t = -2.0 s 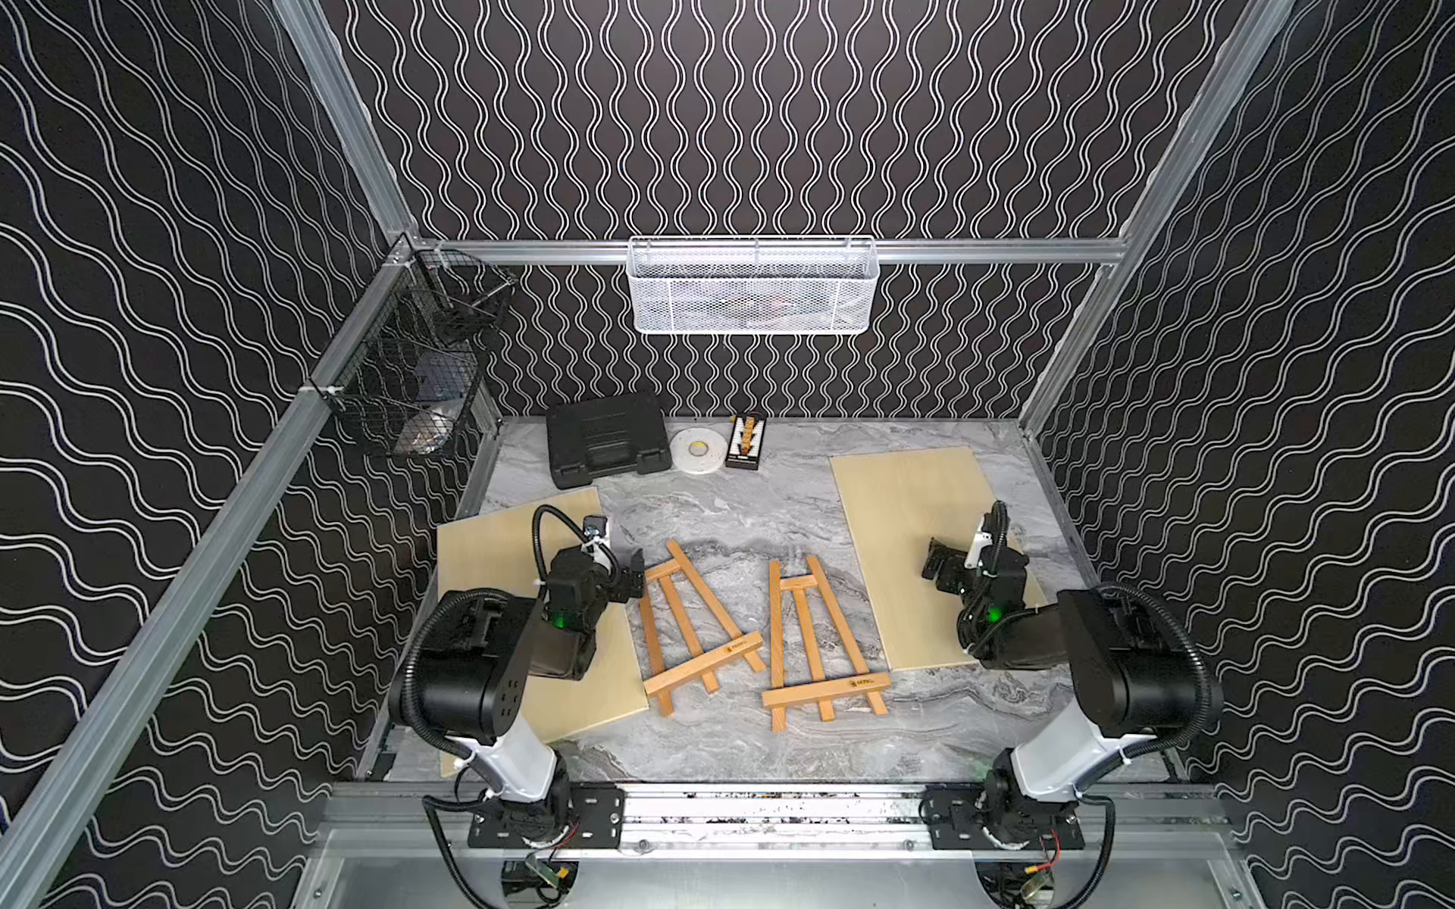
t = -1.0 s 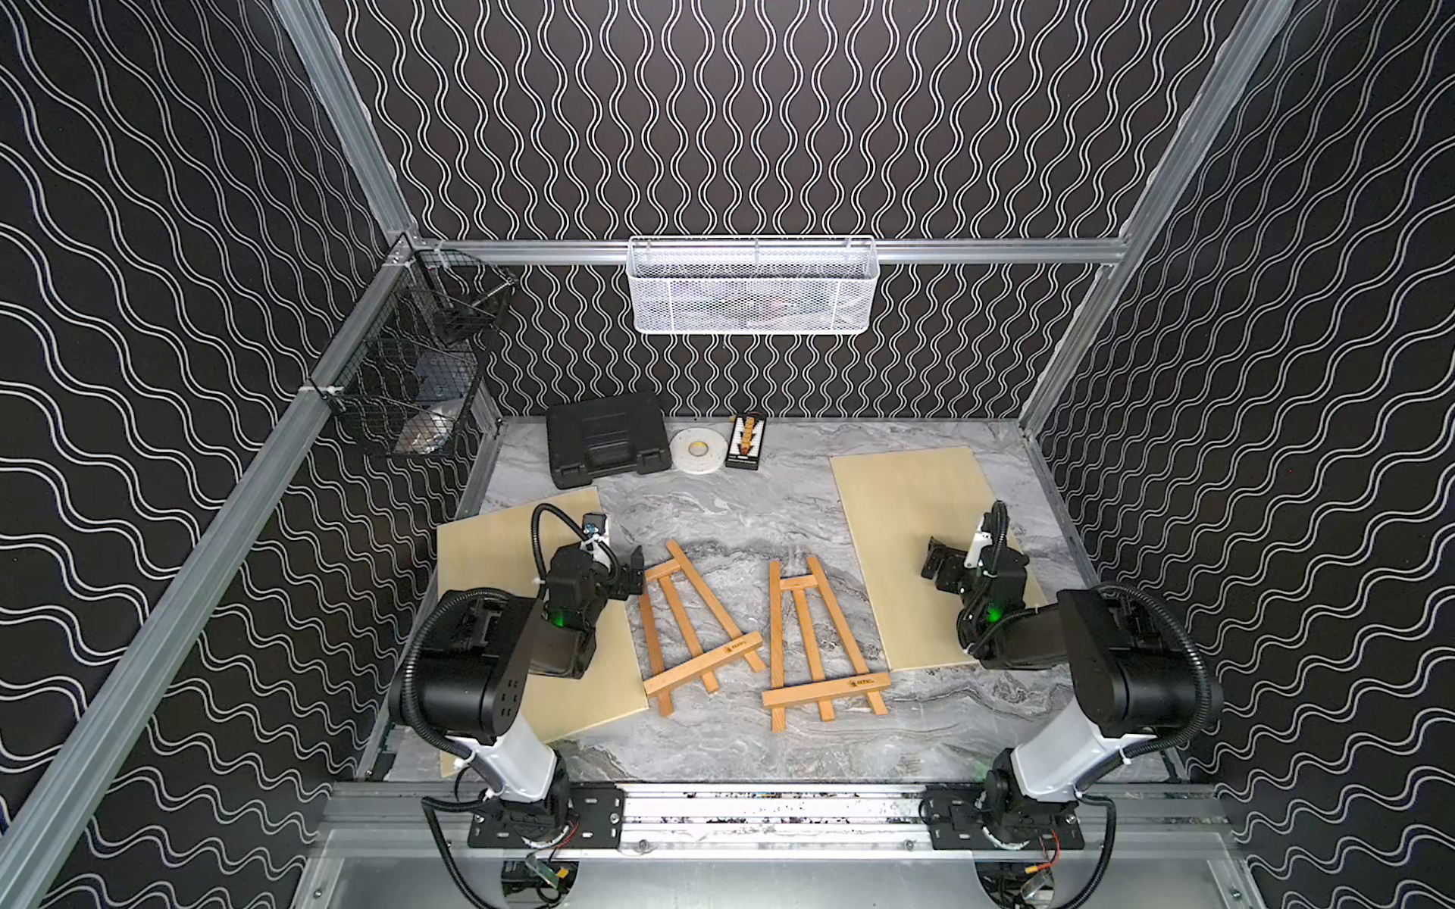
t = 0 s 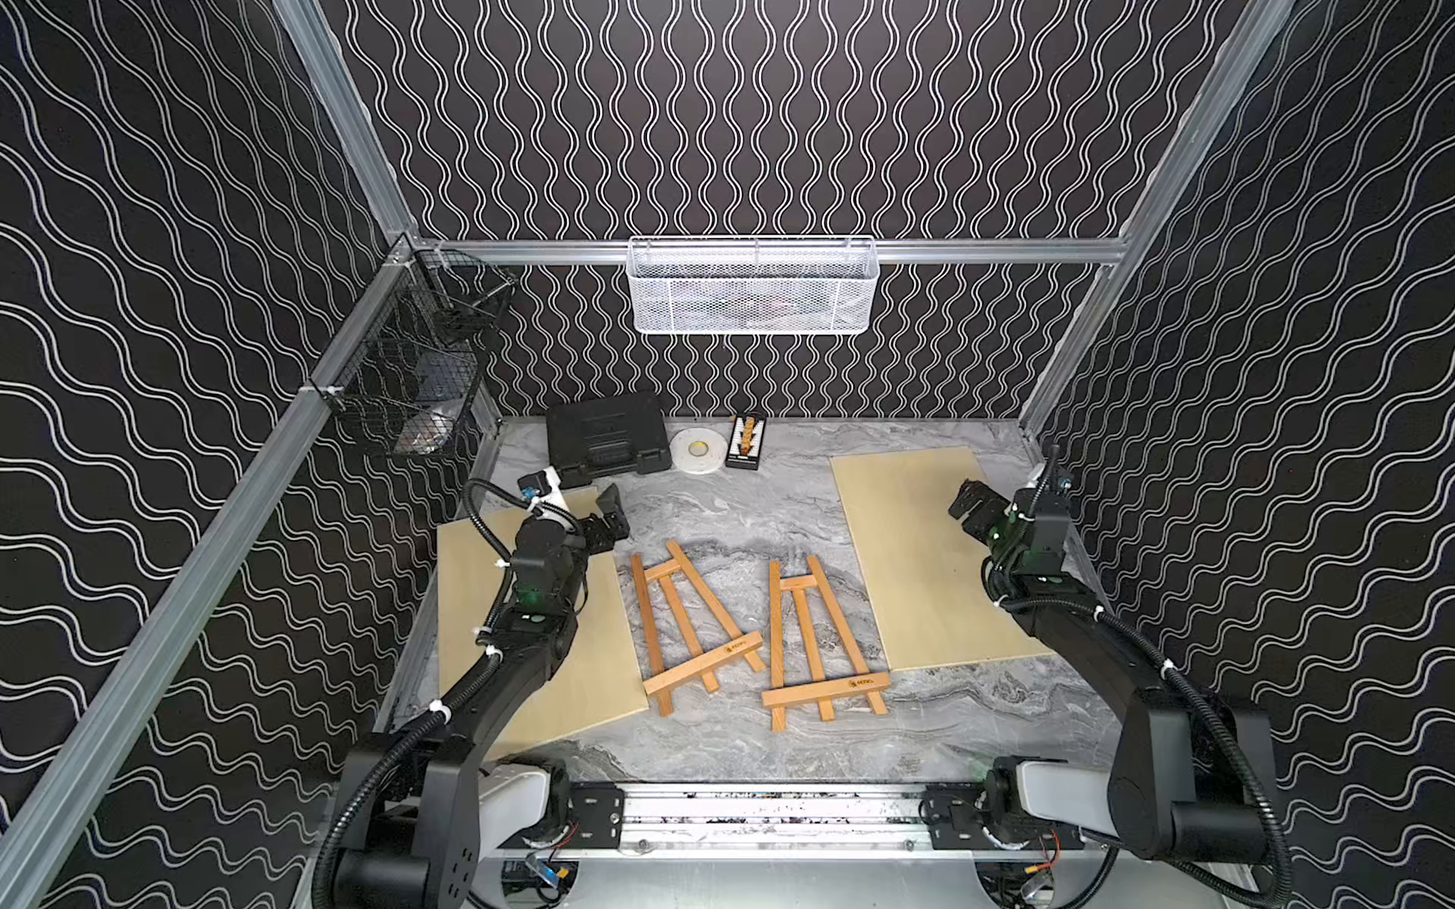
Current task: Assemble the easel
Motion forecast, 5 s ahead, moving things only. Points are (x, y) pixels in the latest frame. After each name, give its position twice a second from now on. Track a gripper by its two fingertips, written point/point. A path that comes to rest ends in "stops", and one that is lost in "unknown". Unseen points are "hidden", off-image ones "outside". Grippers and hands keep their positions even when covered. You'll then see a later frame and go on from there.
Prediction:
small wooden easel: (814, 643) (814, 643) (814, 643) (814, 643) (814, 643) (821, 626) (830, 604) (838, 582) (841, 562) (838, 553) (831, 535)
robot's left gripper: (562, 502)/(615, 488) (596, 525)/(639, 498) (704, 562)/(755, 559) (760, 613)/(793, 624) (765, 618)/(789, 627) (773, 620)/(785, 624) (783, 600)/(795, 602) (806, 538)/(818, 542) (808, 519)/(820, 524) (800, 503)/(812, 508) (805, 500)/(817, 505)
robot's right gripper: (967, 486)/(1014, 517) (936, 519)/(976, 556) (880, 567)/(930, 595) (869, 600)/(920, 626) (865, 606)/(916, 629) (867, 601)/(918, 624) (900, 568)/(948, 599) (903, 546)/(939, 576) (866, 544)/(896, 565) stops

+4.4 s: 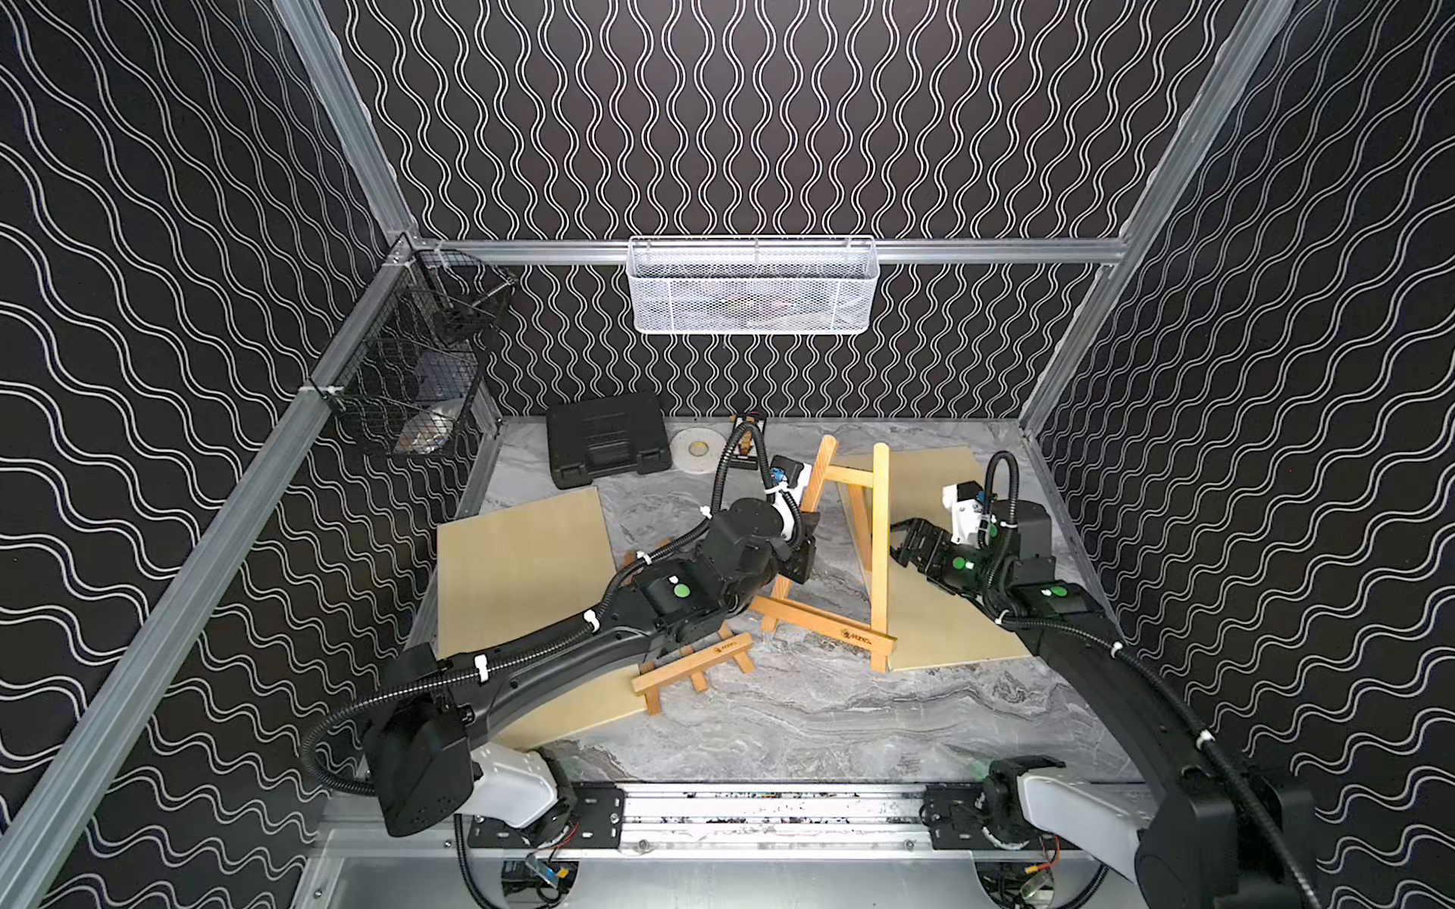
small wooden easel: (839, 557) (832, 539) (826, 521) (822, 502) (803, 485) (794, 476) (783, 476) stops
robot's left gripper: (805, 509)/(817, 514) (806, 498)/(818, 503) (804, 487)/(815, 493) (792, 464)/(803, 469) (770, 450)/(780, 454) (766, 446)/(776, 449) (759, 444)/(769, 448) (747, 433)/(765, 440) (742, 452)/(780, 460) (800, 568)/(842, 575) (835, 613)/(879, 623)
robot's right gripper: (875, 534)/(907, 555) (867, 550)/(899, 571) (885, 525)/(920, 549) (922, 520)/(957, 553) (932, 517)/(966, 554) (939, 516)/(971, 554) (945, 514)/(977, 553) (956, 511)/(989, 552) (1010, 515)/(1034, 565) (1041, 534)/(1061, 588) (1045, 539)/(1067, 593)

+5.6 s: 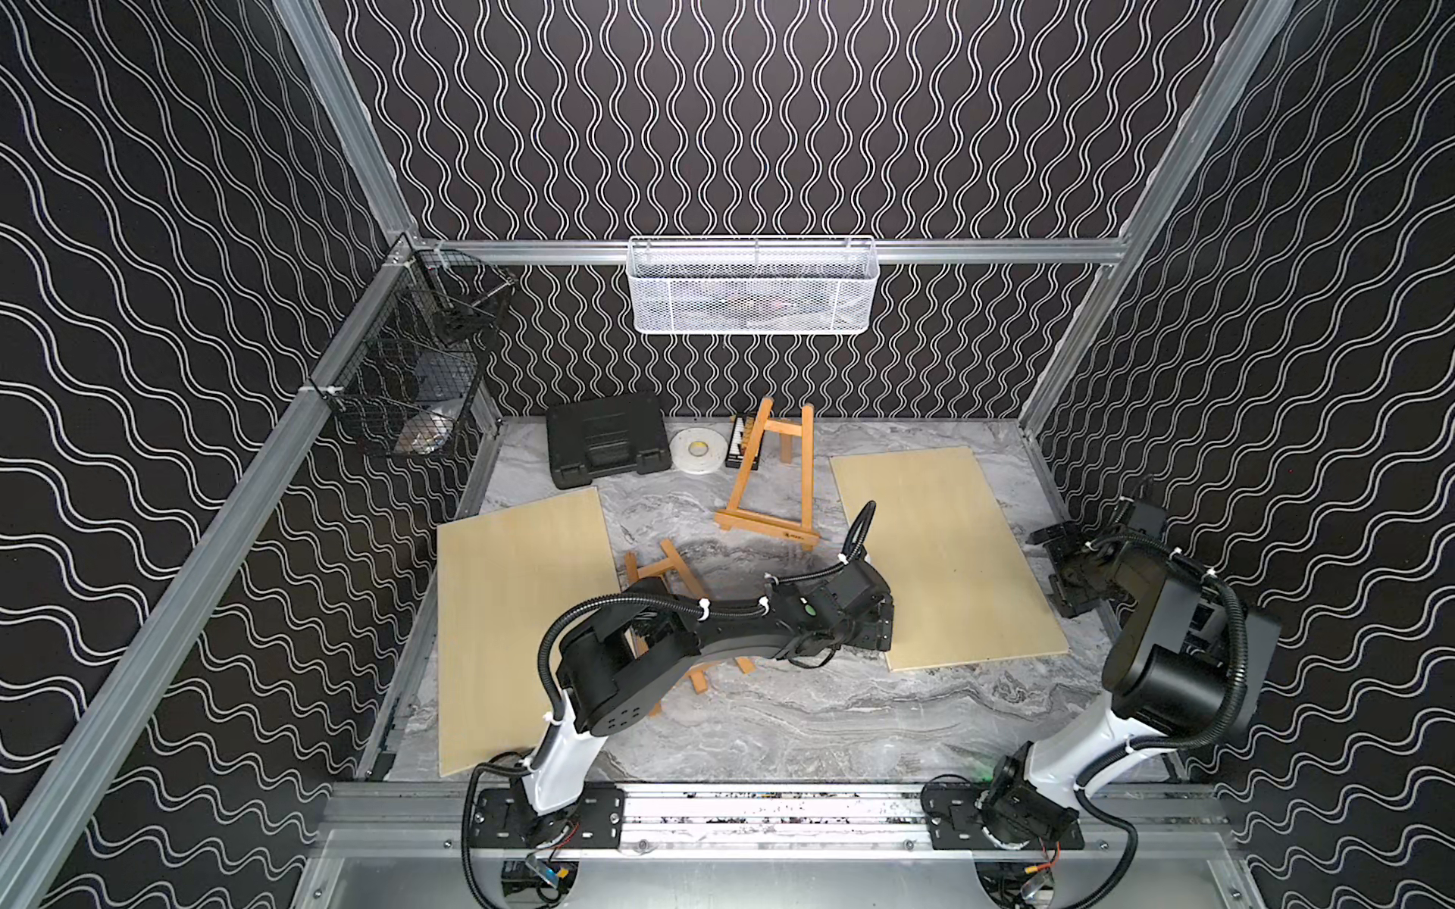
robot's right gripper: (1030, 543)/(1049, 595) (1017, 548)/(1038, 599) (1008, 569)/(1030, 621) (1019, 562)/(1042, 616) (1032, 553)/(1055, 605) (1015, 559)/(1037, 611) (995, 580)/(1017, 633) (992, 582)/(1014, 633) (999, 583)/(1020, 635) (1010, 588)/(1029, 640) (1018, 589)/(1036, 642)

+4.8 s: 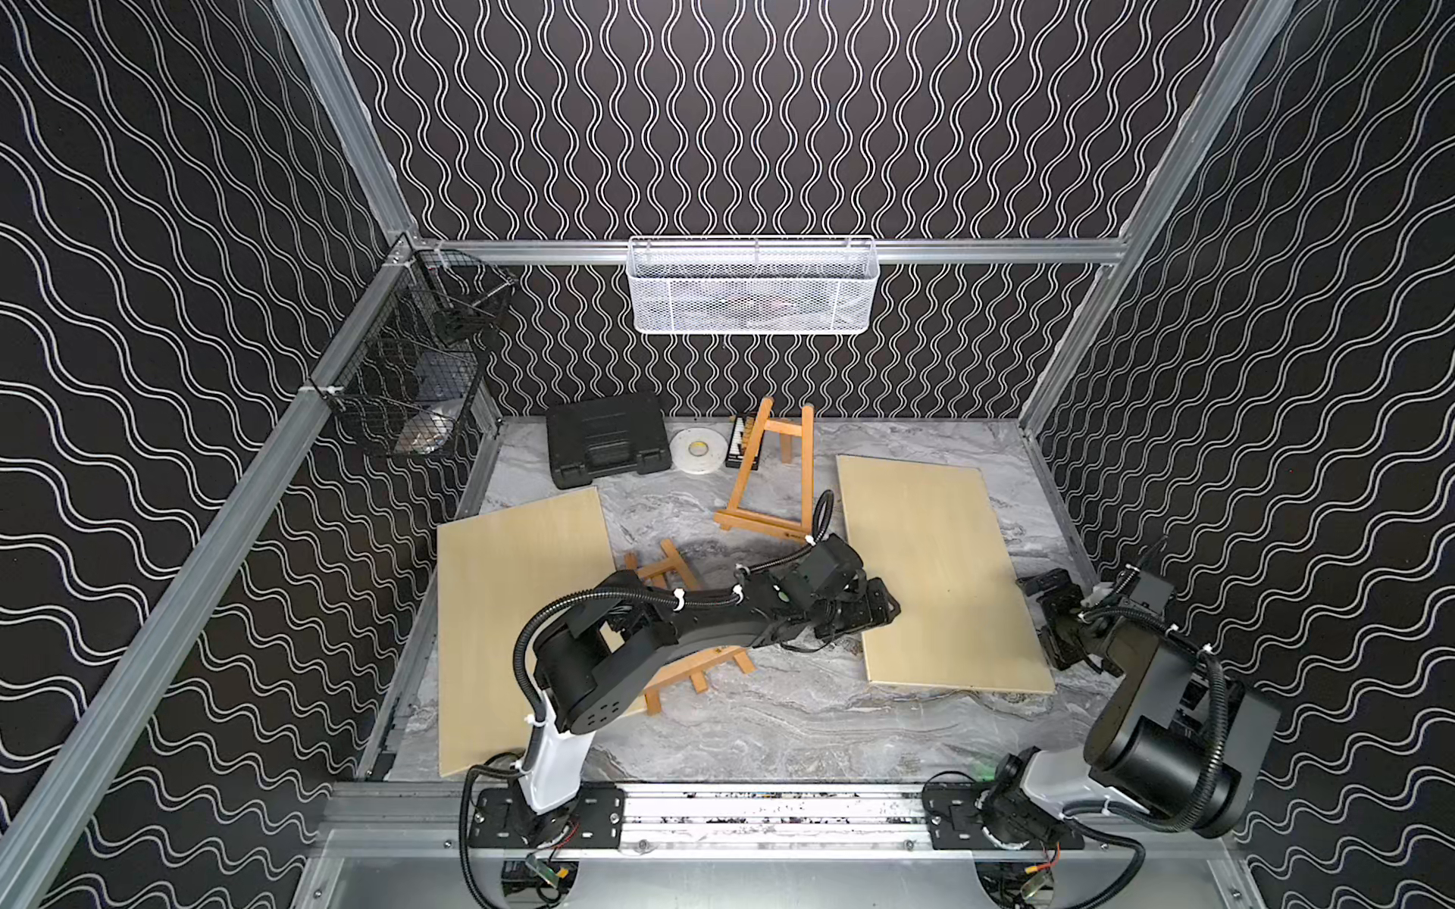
light plywood board: (934, 570) (942, 572) (947, 571) (966, 552) (953, 542) (945, 540) (946, 546) (958, 540) (972, 521) (980, 504) (970, 504)
robot's left gripper: (865, 622)/(903, 609) (879, 628)/(913, 614) (888, 625)/(918, 612) (922, 587)/(943, 575) (930, 598)/(951, 589) (918, 591)/(936, 588) (905, 596)/(913, 595) (906, 588)/(913, 588) (909, 570)/(916, 572) (898, 553)/(903, 557) (878, 544)/(882, 549)
robot's right gripper: (1013, 588)/(1032, 640) (1026, 589)/(1042, 643) (1031, 588)/(1044, 642) (1032, 586)/(1044, 639) (1008, 588)/(1009, 643) (1006, 592)/(1007, 647) (1005, 602)/(1012, 661) (996, 583)/(1011, 640) (996, 531)/(1021, 587) (1000, 502)/(1030, 558) (1014, 472)/(1045, 531)

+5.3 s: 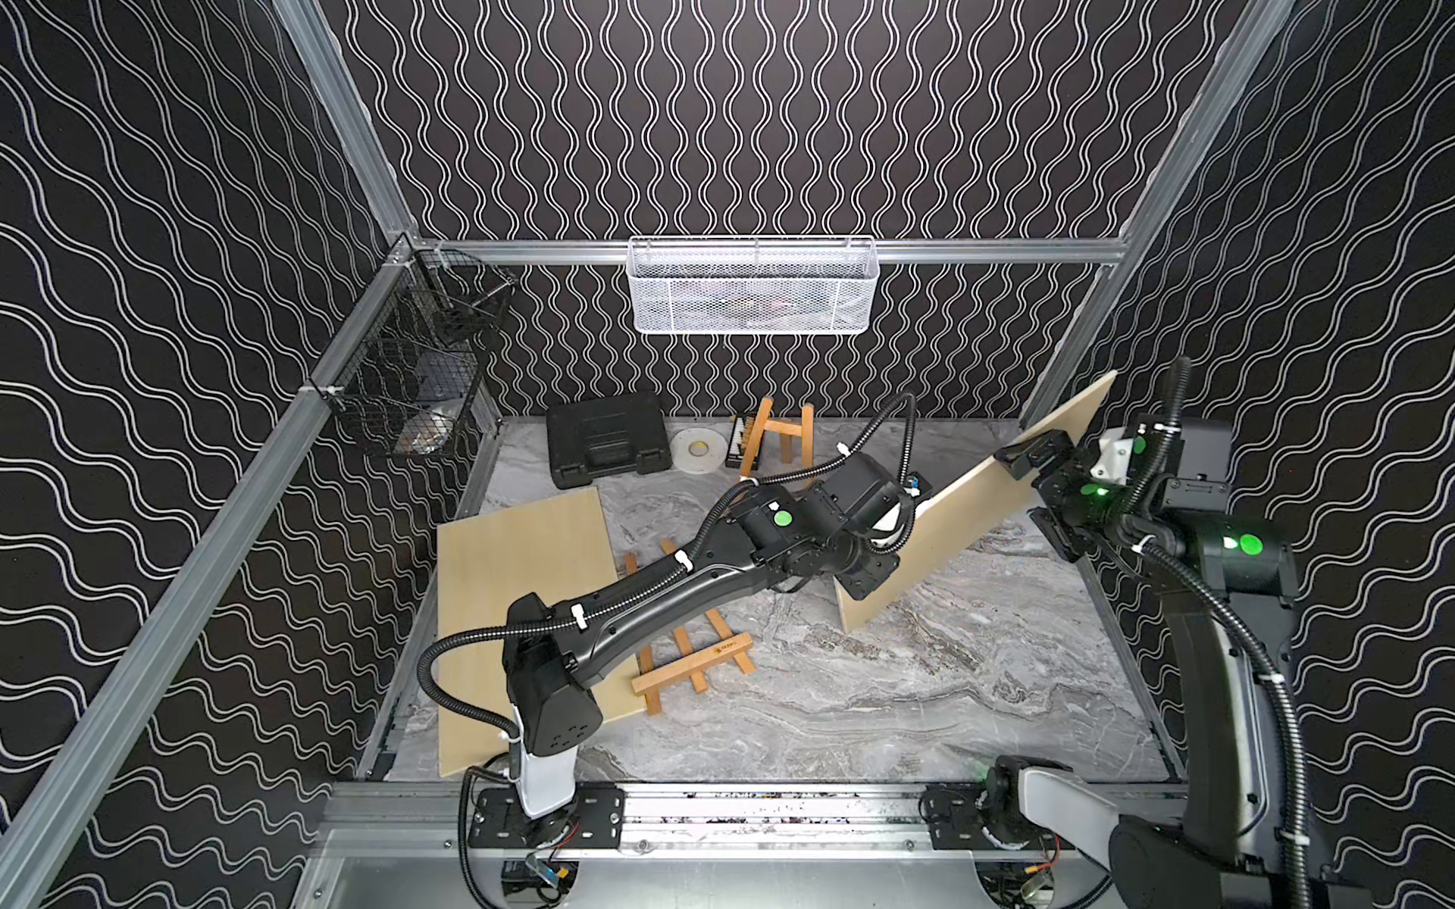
light plywood board: (964, 504) (946, 523) (937, 532) (942, 534) (947, 535) (960, 536) (971, 535) (971, 534) (968, 527) stops
robot's left gripper: (878, 554)/(883, 558) (879, 560)/(883, 565) (880, 561)/(884, 567) (889, 570)/(893, 575) (892, 573)/(897, 578) (928, 578)/(933, 584) (938, 581)/(945, 588) (952, 582)/(964, 592) (971, 593)/(997, 616) (923, 579)/(959, 617) (894, 575)/(935, 622)
robot's right gripper: (998, 454)/(1031, 512) (963, 451)/(994, 485) (972, 470)/(992, 487) (984, 483)/(996, 495) (983, 481)/(994, 492) (1010, 478)/(1018, 487) (1016, 479)/(1023, 487) (1027, 483)/(1032, 490) (1036, 495)/(1041, 501) (998, 456)/(1003, 460) (1006, 468)/(1010, 471)

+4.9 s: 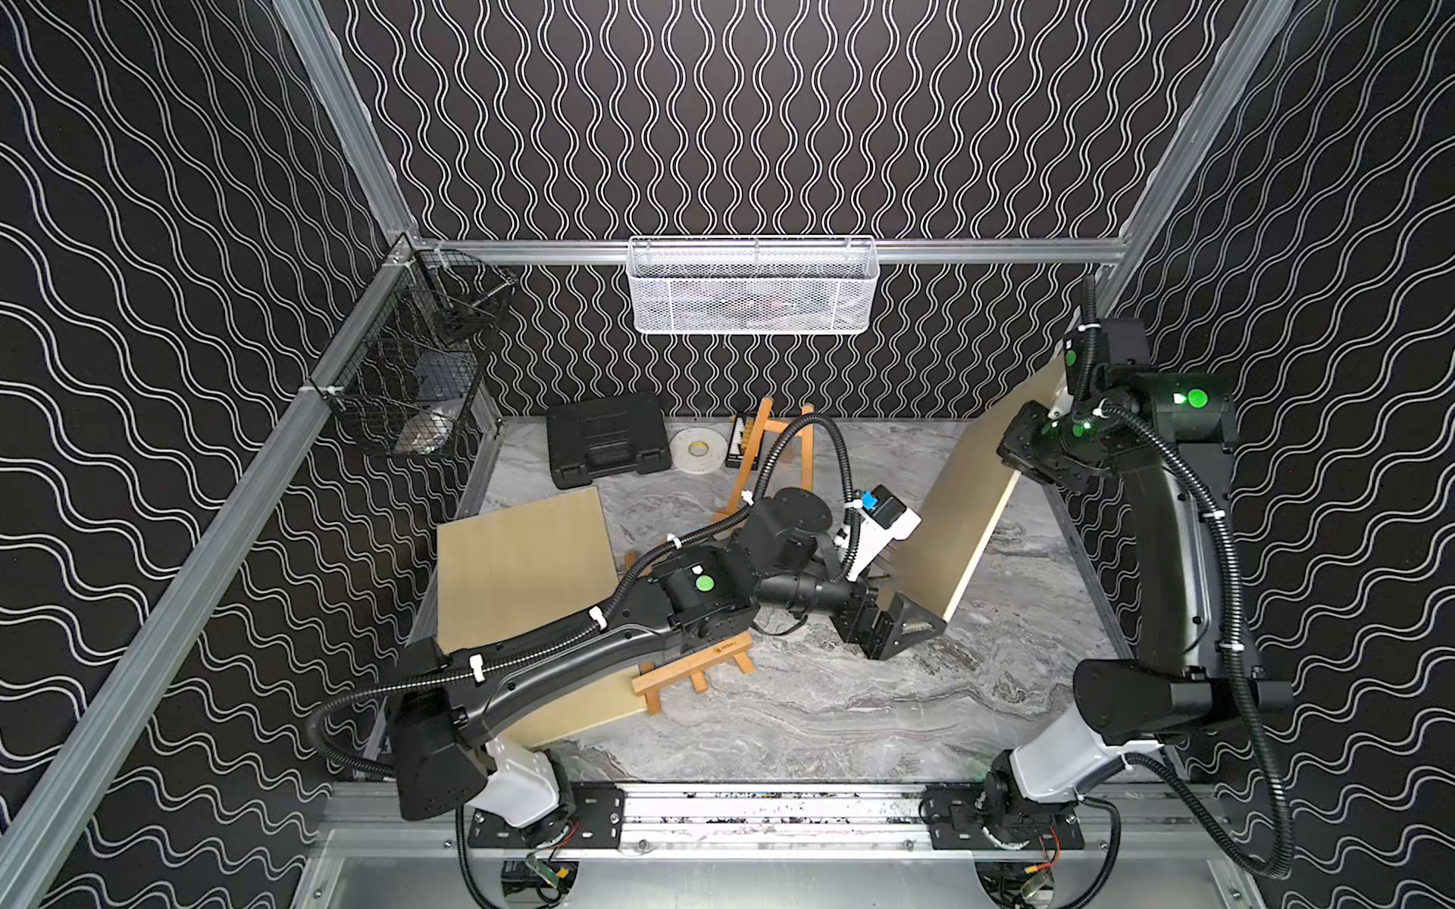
light plywood board: (964, 514) (949, 565) (937, 582) (937, 586) (939, 585) (943, 577) (948, 570) (961, 555) (967, 552) (939, 512) (890, 464)
robot's left gripper: (901, 578)/(942, 626) (862, 561)/(910, 600) (843, 554)/(893, 589) (836, 558)/(886, 590) (827, 558)/(879, 589) (824, 556)/(876, 587) (821, 551)/(874, 584) (787, 531)/(843, 560) (721, 519)/(781, 532) (682, 532)/(741, 532) (676, 537)/(732, 532)
robot's right gripper: (1008, 461)/(1013, 464) (980, 502)/(985, 504) (960, 507)/(972, 510) (942, 511)/(968, 519) (936, 537)/(957, 544) (946, 544)/(956, 547) (963, 539)/(968, 541) (999, 531)/(1004, 532) (1008, 532)/(1013, 533) (997, 509)/(1001, 509) (944, 464)/(948, 464)

